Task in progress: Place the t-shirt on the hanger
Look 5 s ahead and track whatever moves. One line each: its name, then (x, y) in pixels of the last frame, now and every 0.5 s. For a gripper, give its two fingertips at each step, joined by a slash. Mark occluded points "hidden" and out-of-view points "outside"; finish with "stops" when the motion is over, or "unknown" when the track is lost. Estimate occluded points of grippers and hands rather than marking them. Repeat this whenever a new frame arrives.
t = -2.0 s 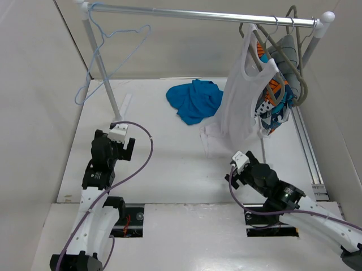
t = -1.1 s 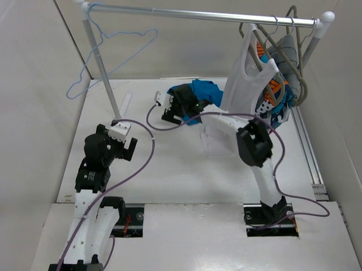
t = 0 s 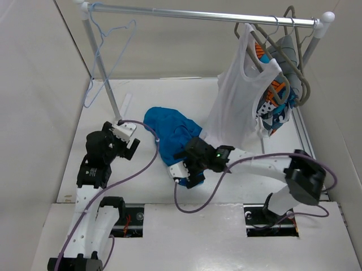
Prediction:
light blue wire hanger: (108, 53) (110, 55) (109, 55) (107, 55) (110, 52) (119, 61) (135, 97) (136, 102) (143, 103) (155, 106) (184, 114)
robot's left gripper: (116, 132)/(134, 143) (123, 134)/(137, 148) (81, 109)/(111, 118) (98, 77)/(125, 83) (113, 81)/(115, 82) (107, 91)/(109, 91) (122, 119)/(124, 120) (125, 123)/(126, 123) (128, 129)/(129, 130) (131, 128)/(146, 143) (137, 117)/(145, 124)
robot's right gripper: (189, 177)/(181, 159) (188, 143)/(189, 123) (178, 127)/(181, 106) (176, 133)/(178, 111) (181, 136)/(184, 114) (173, 129)/(177, 105) (134, 101)/(147, 78) (123, 106)/(138, 90) (124, 107)/(124, 107) (148, 116)/(148, 116) (182, 132)/(183, 132)

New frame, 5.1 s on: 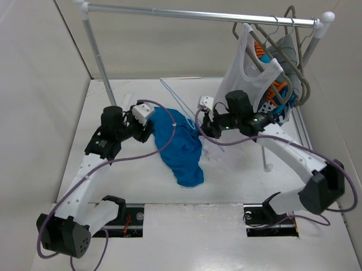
light blue wire hanger: (191, 115) (219, 136) (228, 135) (229, 135) (229, 135) (229, 135) (230, 135) (230, 135) (230, 135) (229, 135) (222, 141)
robot's left gripper: (146, 120)/(154, 128) (170, 116)/(179, 123) (171, 121)/(179, 127) (170, 122)/(178, 129) (167, 123)/(173, 127) (177, 132)/(184, 142) (178, 123)/(188, 135) (172, 124)/(180, 132) (176, 123)/(185, 130) (179, 122)/(183, 125) (172, 120)/(173, 121)
robot's right gripper: (196, 133)/(197, 133) (221, 151)/(222, 151) (230, 149)/(230, 149) (229, 150)/(230, 150) (230, 150)/(230, 150) (230, 150)/(230, 150) (230, 150)/(231, 150) (231, 150)/(231, 149) (231, 150)/(231, 149) (231, 150)/(231, 149) (225, 159)/(225, 159)

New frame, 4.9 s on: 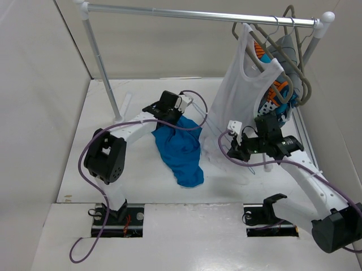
blue t-shirt: (178, 145) (176, 144) (177, 143) (177, 142) (171, 140) (169, 141) (169, 141) (168, 142) (167, 143) stops
light blue wire hanger: (223, 138) (214, 157) (199, 145) (183, 131) (172, 141) (169, 150) (168, 153) (168, 157) (163, 141) (164, 128) (167, 122)
robot's left gripper: (174, 121)/(175, 122) (171, 118)/(172, 119) (176, 120)/(176, 121) (185, 122)/(186, 123) (160, 109)/(167, 125) (158, 129)/(160, 151) (159, 149)/(159, 151) (153, 150)/(153, 151) (149, 139)/(149, 141) (148, 136)/(149, 137) (151, 133)/(152, 134)
robot's right gripper: (226, 155)/(226, 155) (220, 174)/(220, 173) (209, 159)/(209, 159) (194, 142)/(194, 142) (189, 150)/(189, 150) (184, 156)/(184, 155) (184, 155)/(184, 155) (197, 156)/(196, 134) (212, 135)/(222, 115) (196, 130)/(203, 117) (185, 147)/(193, 140)

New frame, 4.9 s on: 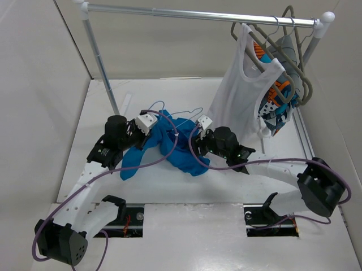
blue t-shirt: (166, 144) (166, 144) (166, 144) (166, 144) (170, 146) (168, 144) (168, 144) (172, 144) (186, 141) (182, 131) (178, 123)
light blue wire hanger: (167, 123) (166, 121) (166, 122) (166, 125) (163, 140) (165, 146) (173, 142) (178, 139) (190, 128) (186, 110) (180, 99)
robot's left gripper: (151, 133)/(152, 134) (151, 132)/(152, 133) (151, 133)/(152, 134) (151, 134)/(151, 135) (147, 148)/(147, 149) (157, 152)/(157, 153) (162, 148)/(163, 149) (163, 149)/(163, 151) (147, 133)/(151, 144) (129, 99)/(147, 112) (124, 91)/(145, 104)
robot's right gripper: (185, 146)/(193, 138) (184, 149)/(192, 145) (179, 143)/(189, 136) (186, 149)/(186, 149) (219, 134)/(219, 134) (193, 128)/(193, 128) (197, 147)/(199, 128) (188, 144)/(188, 144) (213, 138)/(213, 138) (203, 114)/(203, 114) (193, 107)/(193, 107)

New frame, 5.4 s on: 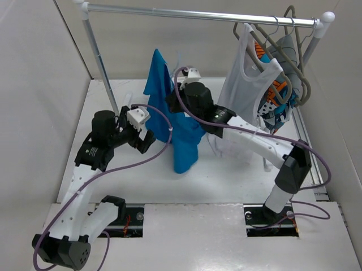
blue t-shirt: (174, 116) (163, 126) (162, 128) (163, 129) (162, 131) (162, 131) (161, 136) (155, 134) (140, 133) (128, 133) (129, 140)
light blue wire hanger: (175, 90) (156, 102) (154, 103) (156, 103) (156, 104) (156, 105) (160, 111) (153, 107) (138, 98) (135, 110) (137, 112)
robot's left gripper: (139, 122)/(155, 138) (134, 121)/(151, 139) (144, 121)/(159, 139) (143, 120)/(158, 139) (136, 124)/(151, 141) (141, 136)/(143, 137) (139, 131)/(140, 132) (132, 123)/(134, 123) (117, 114)/(119, 115) (99, 109)/(101, 109) (102, 110)/(104, 110)
robot's right gripper: (166, 97)/(167, 97) (146, 107)/(146, 107) (145, 108)/(145, 108) (147, 107)/(147, 107) (142, 111)/(142, 111) (139, 110)/(139, 110) (146, 115)/(159, 108) (156, 117)/(168, 100) (173, 112)/(188, 96) (174, 113)/(188, 97) (155, 112)/(167, 93)

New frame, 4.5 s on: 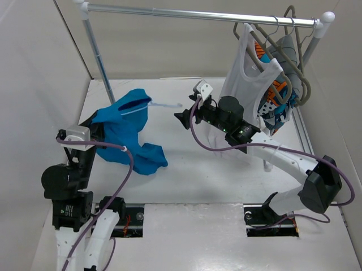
blue t-shirt: (128, 133) (129, 139) (131, 144) (134, 148) (136, 156) (137, 156) (137, 156) (139, 159) (153, 166) (155, 153) (135, 111)
light blue wire hanger: (135, 110) (137, 112) (140, 114) (143, 121) (149, 133) (148, 134) (146, 134) (146, 136) (154, 138) (153, 117) (112, 58)
robot's left gripper: (99, 109)/(102, 109) (102, 109)/(104, 110) (110, 113)/(112, 113) (115, 115)/(129, 127) (132, 128)/(139, 141) (131, 126)/(135, 133) (132, 126)/(135, 134) (133, 130)/(136, 137) (139, 135)/(144, 140) (123, 125)/(130, 128) (74, 84)/(84, 83)
robot's right gripper: (174, 113)/(188, 97) (155, 113)/(167, 93) (159, 104)/(163, 95) (168, 113)/(169, 104) (168, 128)/(168, 119) (167, 133)/(167, 124) (166, 130)/(164, 121) (167, 130)/(165, 121) (174, 114)/(178, 89) (180, 104)/(185, 77) (182, 99)/(190, 71)

